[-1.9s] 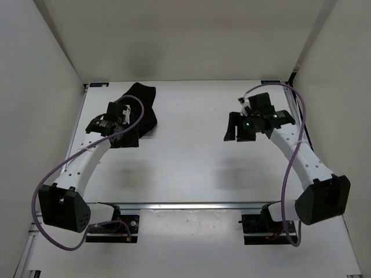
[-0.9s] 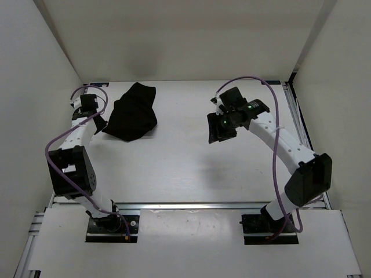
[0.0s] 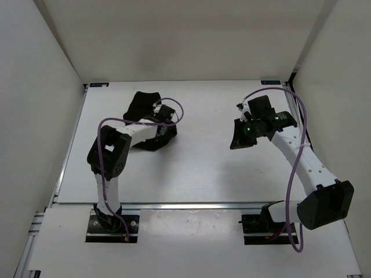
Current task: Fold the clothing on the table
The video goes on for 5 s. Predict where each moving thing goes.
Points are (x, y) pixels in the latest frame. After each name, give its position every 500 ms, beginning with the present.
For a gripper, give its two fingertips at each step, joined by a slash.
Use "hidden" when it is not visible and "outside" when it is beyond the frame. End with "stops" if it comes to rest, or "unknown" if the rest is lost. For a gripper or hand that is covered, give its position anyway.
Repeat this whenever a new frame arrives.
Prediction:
black garment: (150, 123) (175, 152) (176, 152) (176, 144) (196, 121) (221, 120) (203, 91) (197, 144) stops
robot's left gripper: (165, 139)/(165, 139) (181, 153)/(182, 152) (152, 147)/(153, 146) (151, 151)/(151, 151) (150, 153)/(151, 153) (149, 154)/(150, 153) (150, 156)/(150, 156) (151, 162)/(152, 161) (178, 130)/(185, 128) (188, 131)/(195, 130) (197, 125)/(197, 125)
robot's right gripper: (231, 147)/(231, 147) (225, 148)/(233, 149) (199, 163)/(206, 162) (200, 167)/(200, 167) (226, 92)/(226, 92) (201, 110)/(201, 110) (243, 77)/(243, 77) (232, 165)/(235, 167) (225, 148)/(229, 149) (222, 151)/(224, 151) (228, 152)/(230, 153)

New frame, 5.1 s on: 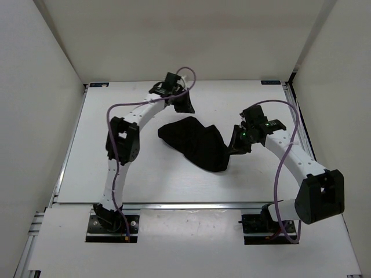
black garment: (197, 144) (197, 144) (197, 144) (197, 144) (196, 148) (195, 152) (193, 157) (198, 143) (200, 133) stops
robot's left gripper: (195, 113)/(195, 113) (177, 139)/(179, 138) (173, 152)/(176, 151) (169, 154)/(171, 153) (164, 151)/(166, 151) (156, 146)/(158, 145) (176, 155)/(176, 155) (177, 157)/(177, 157) (173, 143)/(176, 142) (163, 152)/(167, 150) (160, 155)/(163, 154)
robot's right gripper: (227, 152)/(229, 153) (217, 139)/(222, 140) (216, 125)/(220, 126) (212, 128)/(214, 128) (202, 125)/(202, 125) (207, 151)/(209, 151) (210, 151)/(210, 151) (209, 155)/(209, 155) (213, 139)/(220, 140) (230, 156)/(237, 160) (229, 154)/(230, 155)

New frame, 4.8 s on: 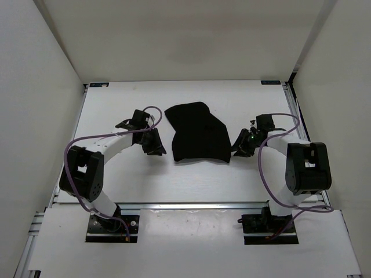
black garment: (199, 134) (202, 135) (205, 136) (200, 130) (197, 148) (207, 157) (214, 158) (214, 158) (214, 156) (226, 149) (228, 147)
robot's left gripper: (162, 154)/(165, 152) (156, 154)/(160, 153) (155, 159)/(158, 157) (154, 159)/(158, 158) (155, 163)/(158, 161) (159, 163)/(162, 162) (163, 157)/(167, 155) (165, 159)/(168, 157) (160, 159)/(164, 158) (161, 160)/(164, 158) (166, 153)/(167, 153)
robot's right gripper: (229, 151)/(234, 154) (234, 153)/(234, 153) (245, 131)/(245, 131) (205, 97)/(205, 97) (229, 174)/(229, 174) (245, 168)/(245, 168) (241, 151)/(250, 155) (235, 148)/(241, 150) (229, 147)/(229, 147) (255, 119)/(258, 120) (236, 137)/(236, 137)

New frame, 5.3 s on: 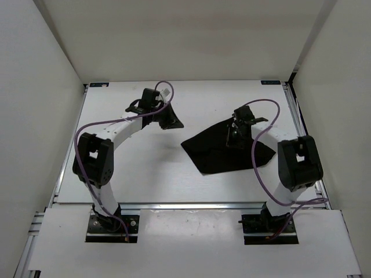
black garment: (228, 147) (225, 148) (223, 147) (213, 152) (197, 162) (197, 162) (197, 162) (197, 162) (197, 161) (210, 160) (213, 160)
robot's left gripper: (183, 127)/(183, 127) (206, 135)/(206, 135) (204, 144)/(204, 144) (186, 156)/(186, 156) (174, 176)/(174, 176) (171, 177)/(171, 177) (170, 177)/(170, 177) (171, 176)/(171, 176) (170, 174)/(170, 174) (172, 162)/(173, 161) (175, 135)/(179, 132)
robot's right gripper: (225, 150)/(225, 150) (221, 178)/(221, 178) (249, 156)/(249, 156) (255, 149)/(255, 149) (249, 143)/(253, 145) (233, 141)/(237, 142) (234, 137)/(239, 137) (234, 144)/(235, 144) (234, 134)/(234, 134) (250, 146)/(250, 146) (259, 150)/(259, 150)

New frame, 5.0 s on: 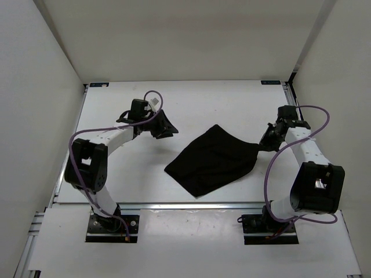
black garment: (213, 160) (213, 160) (213, 161) (214, 161) (214, 164) (207, 170) (194, 172) (191, 163) (191, 162) (202, 91) (196, 147)
robot's left gripper: (173, 135)/(178, 132) (195, 127)/(200, 126) (206, 132)/(211, 131) (214, 129)/(219, 128) (217, 134)/(217, 134) (180, 132)/(180, 132) (167, 149)/(167, 149) (166, 134)/(166, 134) (165, 141)/(165, 141) (172, 78)/(172, 78) (168, 147)/(168, 147)
robot's right gripper: (259, 149)/(259, 149) (259, 151)/(259, 151) (258, 151)/(258, 151) (259, 152)/(259, 152) (260, 153)/(260, 153) (253, 150)/(253, 150) (239, 142)/(239, 142) (232, 136)/(232, 136) (234, 143)/(234, 143) (247, 86)/(247, 86) (235, 152)/(235, 152)

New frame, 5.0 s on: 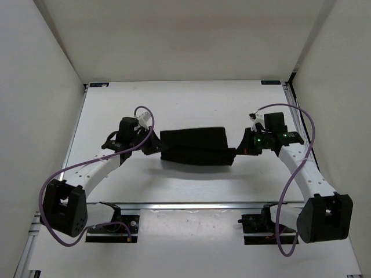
black garment: (196, 147) (197, 156) (198, 140) (195, 146) (191, 155) (188, 163) (189, 159) (193, 156) stops
robot's left gripper: (168, 148)/(168, 148) (167, 141)/(167, 141) (170, 120)/(170, 120) (158, 154)/(158, 154) (153, 165)/(153, 165) (153, 160)/(153, 160) (157, 151)/(157, 151) (156, 142)/(160, 139) (155, 145)/(157, 144) (172, 150)/(172, 150) (171, 155)/(171, 155)
robot's right gripper: (235, 152)/(235, 152) (232, 144)/(232, 144) (236, 120)/(236, 120) (232, 155)/(232, 155) (223, 157)/(223, 157) (221, 153)/(221, 153) (222, 146)/(222, 146) (224, 141)/(225, 141) (226, 140)/(239, 141) (216, 154)/(216, 154) (217, 152)/(217, 152)

